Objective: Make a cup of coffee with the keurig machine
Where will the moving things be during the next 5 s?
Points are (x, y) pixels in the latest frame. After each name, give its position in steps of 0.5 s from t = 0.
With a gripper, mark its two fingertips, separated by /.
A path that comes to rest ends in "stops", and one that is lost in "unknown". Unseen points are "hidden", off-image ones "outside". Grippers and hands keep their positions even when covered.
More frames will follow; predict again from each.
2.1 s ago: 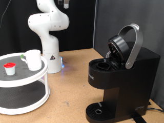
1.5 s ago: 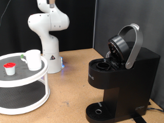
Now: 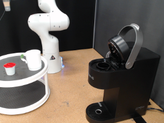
white coffee pod with red foil top: (10, 69) (10, 69) (10, 69) (10, 69) (10, 69) (10, 69) (10, 69) (10, 69) (10, 69) (8, 64) (7, 57)
robot gripper: (8, 11)/(9, 7) (7, 16)/(8, 12) (10, 37)/(11, 31) (11, 50)/(12, 43) (11, 55)/(12, 48) (12, 64)/(12, 56) (11, 70)/(12, 62) (11, 71)/(11, 64) (10, 70)/(10, 65) (8, 65)/(9, 61) (6, 56)/(7, 53)

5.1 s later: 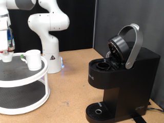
white coffee pod with red foil top: (6, 56) (19, 53) (32, 47) (47, 41) (60, 40) (69, 39) (81, 37) (88, 41) (96, 44) (99, 49) (100, 55)
robot gripper: (6, 54)/(6, 51) (18, 52)/(18, 48) (31, 45)/(31, 42) (45, 40)/(44, 37) (58, 39)/(56, 36) (68, 38)/(66, 35) (80, 36)/(77, 34) (88, 39)/(85, 37) (96, 43)/(92, 40) (99, 48)/(95, 45) (100, 54)/(96, 51)

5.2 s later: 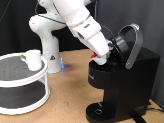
white coffee pod with red foil top: (100, 58) (101, 61) (102, 62) (103, 64) (103, 64) (103, 64) (104, 64) (104, 64) (104, 65) stops
robot gripper: (100, 57)/(96, 54) (101, 60)/(97, 57) (102, 61)/(98, 58) (104, 65)/(99, 60) (108, 69)/(98, 59) (111, 65)/(99, 57) (111, 57)/(100, 51) (109, 60)/(97, 52) (108, 62)/(96, 53) (108, 64)/(97, 55) (108, 65)/(96, 55)

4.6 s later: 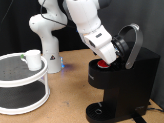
robot gripper: (108, 65)/(97, 55) (108, 65)/(96, 55) (110, 64)/(99, 55) (107, 61)/(96, 52) (106, 54)/(96, 49) (104, 43)/(95, 39) (102, 31)/(94, 27) (117, 21)/(108, 17) (137, 12)/(124, 9) (143, 14)/(132, 13) (146, 20)/(138, 19)

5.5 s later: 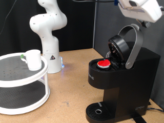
black Keurig lid with silver handle: (125, 47) (124, 47) (122, 47) (120, 48) (117, 49) (115, 50) (114, 52) (113, 53) stops
robot gripper: (148, 26)/(145, 25) (144, 28)/(141, 27) (139, 30)/(137, 29) (132, 30)/(130, 29) (126, 31)/(124, 30) (119, 31)/(118, 31) (114, 34)/(112, 33) (110, 35)/(108, 35) (109, 35)/(107, 34) (109, 34)/(107, 34) (107, 35)/(106, 34)

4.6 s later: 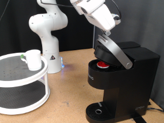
black Keurig lid with silver handle: (112, 53) (112, 53) (111, 55) (110, 58) (109, 59) (110, 59) (110, 58) (110, 58) (110, 59) (109, 60) (109, 61)
robot gripper: (108, 34)/(107, 33) (107, 35)/(105, 34) (102, 40)/(100, 39) (96, 47)/(95, 46) (97, 53)/(95, 52) (98, 53)/(97, 52) (99, 50)/(97, 49) (97, 47)/(96, 46) (95, 48)/(94, 47) (93, 53)/(91, 52) (92, 58)/(91, 57)

